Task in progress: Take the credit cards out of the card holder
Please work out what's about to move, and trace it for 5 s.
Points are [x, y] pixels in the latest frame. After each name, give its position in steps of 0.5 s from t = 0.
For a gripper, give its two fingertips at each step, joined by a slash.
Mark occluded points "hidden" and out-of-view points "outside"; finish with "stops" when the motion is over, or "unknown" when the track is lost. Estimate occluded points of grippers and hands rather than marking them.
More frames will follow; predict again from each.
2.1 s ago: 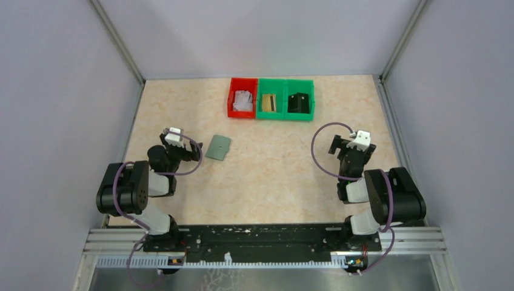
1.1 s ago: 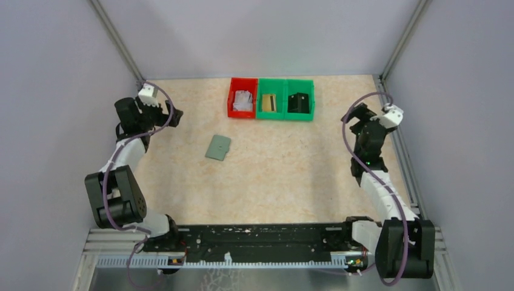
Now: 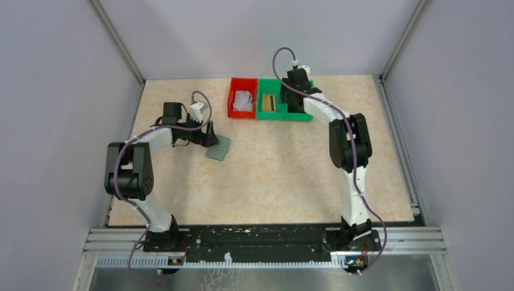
grey-green card holder: [218, 147] [218, 147] [219, 163] [217, 170] [217, 170] [217, 170] hidden hidden hidden [238, 189] [239, 188]
red bin with cards: [243, 98] [243, 99] [245, 113] [240, 127] [238, 132] stops
green double bin with cards: [285, 100] [285, 100] [289, 114] [286, 128] [284, 133] stops
robot's left gripper: [205, 136]/[218, 142] [212, 136]/[220, 141] [225, 150]/[229, 153] [222, 145]/[231, 153] [207, 147]/[216, 161] [174, 128]/[188, 136] [168, 128]/[182, 132] [172, 127]/[184, 130] [186, 142]/[193, 143] [198, 148]/[205, 155] [207, 153]/[214, 165]
robot's right gripper: [282, 101]/[297, 102] [282, 103]/[286, 103] [286, 117]/[291, 117] [282, 131]/[286, 131] [277, 136]/[291, 137] [227, 142]/[248, 133] [192, 181]/[206, 166] [199, 175]/[211, 163] [221, 177]/[224, 175] [230, 181]/[230, 181] [241, 178]/[254, 175]

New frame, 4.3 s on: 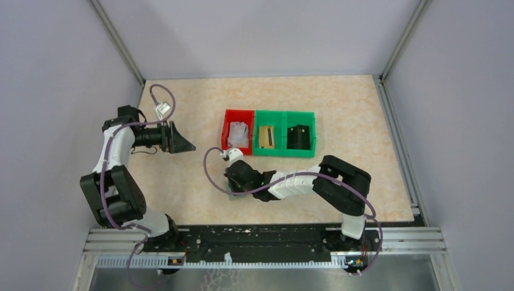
grey-green card holder: [238, 189] [238, 188] [239, 187] [240, 186] [241, 185] [242, 185] [244, 184] [249, 186] [251, 187] [250, 183] [244, 168]
robot's left gripper: [189, 144]/[196, 147] [203, 149]/[211, 159] [214, 165]/[218, 184] [225, 178]/[223, 195] [228, 184]/[226, 194] [231, 184]/[230, 193] [232, 184]/[231, 192] [237, 187]/[237, 194] [241, 196]/[241, 203] [244, 174]/[244, 194] [233, 146]/[239, 161]
robot's right gripper: [229, 184]/[230, 184] [231, 170]/[244, 166] [247, 185]/[259, 184] [248, 187]/[256, 186] [245, 189]/[251, 189] [245, 185]/[257, 187] [260, 186]/[273, 190] [253, 181]/[264, 188] [254, 182]/[259, 186] [255, 178]/[256, 179] [250, 161]/[250, 160]

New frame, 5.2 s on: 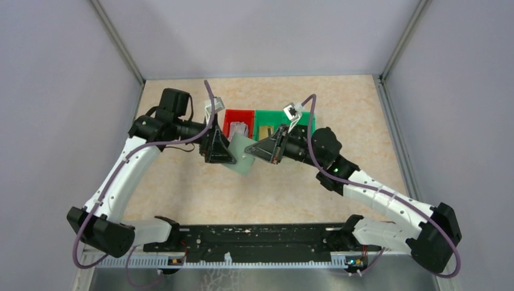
grey-green card holder: [240, 154] [241, 152] [242, 152] [240, 153] [239, 151] [237, 144] [236, 144] [237, 149] [238, 154] [233, 154] [232, 150]
robot's left gripper: [233, 148]/[236, 160] [235, 158]/[235, 161] [234, 160]/[234, 160] [231, 161]/[231, 161] [233, 152]/[230, 169] [234, 154]/[233, 164] [234, 154]/[234, 156] [233, 156]/[233, 157] [231, 151]/[230, 160] [232, 155]/[231, 158] [232, 151]/[232, 152]
robot's right gripper: [246, 148]/[247, 147] [248, 145]/[249, 144] [243, 144]/[247, 139] [243, 145]/[244, 141] [241, 144]/[241, 144] [240, 137]/[240, 136] [236, 135]/[239, 131] [233, 130]/[234, 129] [234, 138]/[235, 137] [225, 142]/[225, 141] [231, 133]/[236, 127]

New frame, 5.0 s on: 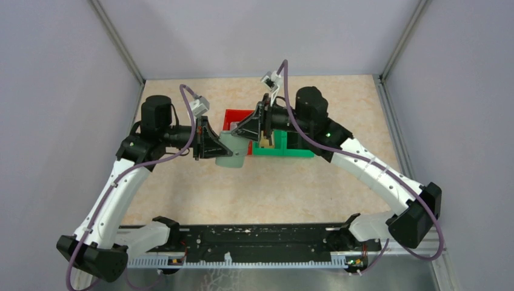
grey-green card holder: [232, 150] [231, 148] [233, 152] [234, 158] [232, 150] [228, 140] [226, 137] hidden hidden [227, 133] [228, 136]
robot's left gripper: [232, 151]/[232, 152] [232, 150]/[232, 151] [232, 147]/[232, 157] [232, 153]/[232, 155] [232, 149]/[232, 151] [226, 135]/[227, 136] [223, 132]/[224, 132] stops
robot's right gripper: [232, 132]/[237, 125] [239, 138]/[241, 133] [235, 138]/[235, 138] [236, 146]/[237, 146] [235, 143]/[237, 137] [232, 138]/[248, 127] [227, 146]/[239, 137] [226, 136]/[232, 132] [230, 136]/[231, 136] [240, 124]/[241, 124] [250, 116]/[250, 115]

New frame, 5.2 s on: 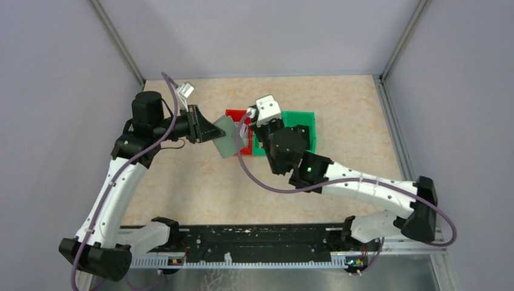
grey-green card holder: [228, 137] [227, 135] [225, 131] [225, 129] [225, 126] [225, 127] [227, 132] [225, 135] [219, 136] [213, 138] [209, 138]
robot's left gripper: [223, 132]/[224, 132] [223, 132]/[224, 132] [221, 130]/[223, 130] [221, 127]/[222, 128] [220, 126]/[222, 126] [220, 123]/[222, 123] [223, 131]/[224, 131] [222, 130]/[224, 131] [219, 131]/[220, 132] [212, 139]/[213, 142] [209, 138]/[210, 141]
robot's right gripper: [258, 111]/[264, 108] [228, 140]/[247, 127] [223, 140]/[232, 133] [228, 131]/[232, 129] [230, 128]/[230, 128] [234, 120]/[235, 120] [249, 110]/[249, 110] [237, 121]/[255, 111] [221, 138]/[236, 132] [218, 142]/[229, 143] [216, 140]/[229, 142]

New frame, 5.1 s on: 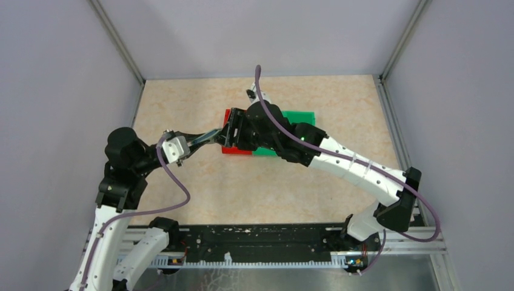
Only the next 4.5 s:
grey-green card holder: [207, 137] [207, 136] [207, 134] [207, 131] [209, 127] [209, 128] [212, 128] [212, 124] [210, 120] [206, 116]
robot's left gripper: [208, 136]/[210, 140] [209, 136]/[210, 139] [207, 133]/[209, 136] [208, 131]/[209, 133] [209, 127]/[211, 129] [209, 127]/[211, 128] [213, 127]/[215, 129] [215, 127]/[217, 128] [211, 118]/[213, 120] [208, 113]/[210, 116]
robot's right gripper: [216, 138]/[231, 140] [216, 137]/[228, 141] [212, 133]/[222, 138] [211, 130]/[223, 133] [211, 126]/[228, 128] [211, 125]/[223, 125] [217, 125]/[224, 124] [220, 125]/[230, 128] [216, 118]/[221, 120] [216, 117]/[216, 118]

